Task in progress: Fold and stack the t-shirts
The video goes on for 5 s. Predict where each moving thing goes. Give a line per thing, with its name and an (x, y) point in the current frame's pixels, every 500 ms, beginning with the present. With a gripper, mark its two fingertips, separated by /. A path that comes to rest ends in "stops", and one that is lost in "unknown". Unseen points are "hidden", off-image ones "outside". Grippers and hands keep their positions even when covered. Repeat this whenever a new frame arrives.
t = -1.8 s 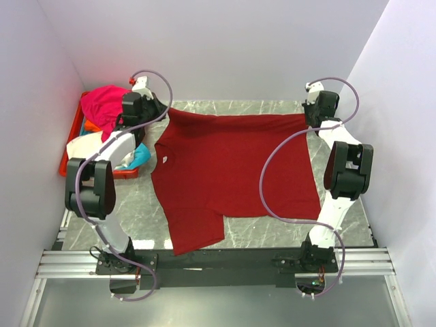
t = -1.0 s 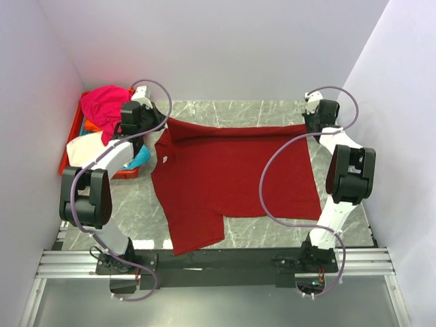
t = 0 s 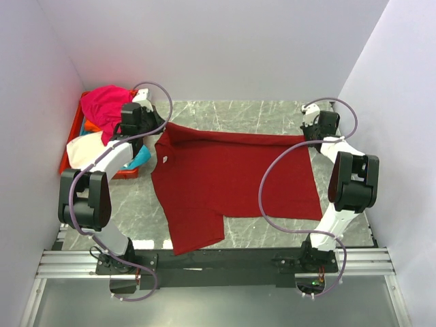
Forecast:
robot's left gripper: (166, 122)/(166, 122) (160, 136)/(171, 136) (167, 132)/(174, 132) (188, 132)/(197, 133) (193, 137)/(200, 138) (196, 138)/(196, 138) (196, 152)/(202, 153) (170, 134)/(181, 135) (173, 145)/(182, 144) (195, 151)/(201, 150) (195, 149)/(202, 148)
robot's right gripper: (309, 139)/(309, 139) (309, 142)/(323, 136) (295, 153)/(307, 146) (293, 154)/(304, 147) (293, 154)/(304, 147) (293, 154)/(304, 148) (294, 154)/(305, 148) (294, 152)/(304, 147) (293, 150)/(300, 148) stops

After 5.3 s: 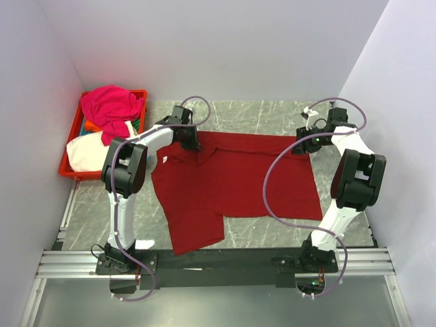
robot's left gripper: (199, 149)/(201, 149) (205, 152)/(205, 152) (212, 149)/(212, 149) (213, 162)/(215, 161) (188, 144)/(195, 143) (176, 151)/(182, 149) (180, 151)/(180, 151) (185, 156)/(185, 156) (178, 177)/(188, 175) (175, 173)/(186, 170) (176, 174)/(186, 172)
robot's right gripper: (292, 152)/(298, 150) (292, 152)/(298, 150) (292, 152)/(298, 150) (292, 152)/(298, 150) (291, 154)/(298, 151) (291, 153)/(298, 151) (291, 153)/(298, 151) (291, 153)/(298, 151) (291, 154)/(297, 152) (241, 166)/(244, 158) (217, 164)/(223, 157)

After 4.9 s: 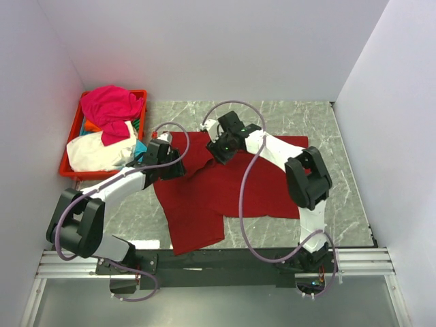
robot's left gripper: (176, 174)/(186, 171) (180, 176)/(188, 174) (183, 175)/(191, 174) (186, 174)/(189, 173) (186, 174)/(188, 173) (184, 173)/(186, 173) (178, 158)/(183, 158) (168, 131)/(172, 129) (170, 135)/(173, 134) stops
robot's right gripper: (217, 162)/(223, 155) (210, 163)/(216, 156) (211, 165)/(216, 160) (215, 165)/(215, 165) (220, 160)/(220, 160) (222, 162)/(226, 158) (233, 159)/(238, 154) (289, 138)/(293, 138) (302, 145)/(307, 146) (305, 147)/(310, 147) (307, 146)/(307, 146)

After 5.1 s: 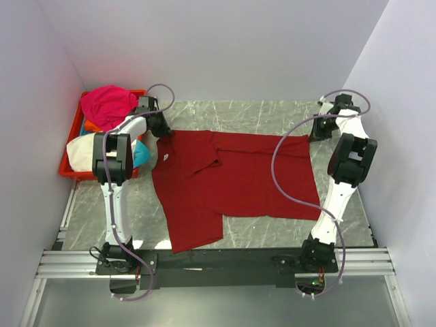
robot's left gripper: (171, 134)/(172, 134) (170, 134)/(171, 134) (169, 134)/(169, 134) (169, 134)/(169, 134) (169, 134)/(169, 134) (169, 134)/(169, 134) (169, 134)/(169, 134) (168, 134)/(168, 133) (167, 130)/(168, 129) (166, 124)/(171, 122) (174, 131)/(178, 129)
robot's right gripper: (309, 141)/(309, 141) (312, 131)/(312, 131) (308, 144)/(310, 144) (307, 140)/(312, 141) (304, 149)/(309, 150) (304, 153)/(309, 154) (307, 152)/(307, 152) (315, 149)/(315, 149) (315, 158)/(321, 158) (310, 138)/(316, 139) (303, 141)/(306, 141)

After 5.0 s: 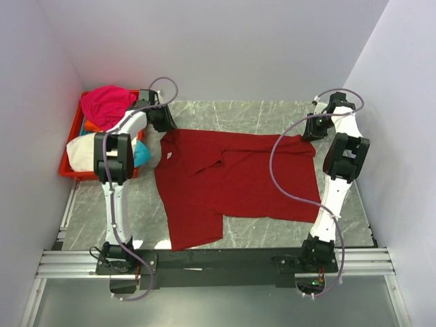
dark red t-shirt: (234, 181) (234, 179) (240, 170) stops
robot's left gripper: (173, 130)/(177, 128) (176, 133)/(176, 133) (175, 129)/(177, 128) (154, 95)/(172, 92) (196, 163)/(206, 180) (199, 231)/(195, 244) (197, 236)/(195, 243) (193, 232)/(193, 232) (192, 229)/(192, 229) stops
robot's right gripper: (303, 141)/(306, 141) (308, 136)/(308, 136) (311, 117)/(314, 117) (297, 127)/(308, 123) (274, 198)/(276, 178) (283, 204)/(287, 187) (285, 205)/(290, 189) (291, 208)/(294, 193) (310, 213)/(311, 197) (318, 210)/(320, 195) (320, 211)/(321, 196)

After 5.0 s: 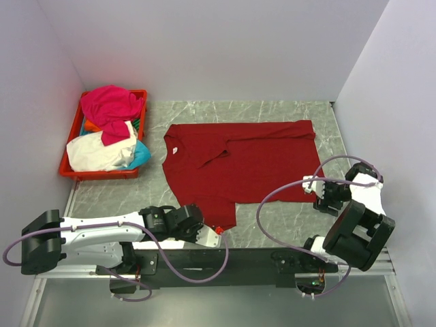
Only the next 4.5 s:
dark red t-shirt: (240, 170) (240, 170) (240, 170) (240, 170) (240, 169) (240, 164) (241, 160) (242, 157) (243, 153) (244, 151)
robot's left gripper: (195, 229)/(195, 229) (195, 228)/(195, 228) (193, 226)/(193, 226) (193, 224)/(193, 224) (193, 218)/(193, 218) (192, 192)/(192, 192) (195, 169)/(195, 169) (196, 154)/(196, 154) (195, 141)/(195, 141) (198, 129)/(198, 129)
robot's right gripper: (320, 211)/(322, 196) (328, 208)/(330, 193) (331, 202)/(331, 191) (327, 204)/(327, 196) (324, 195)/(324, 195) (320, 183)/(320, 183) (320, 170)/(320, 170) (319, 165)/(319, 165) (318, 160)/(318, 160) (316, 159)/(316, 159)

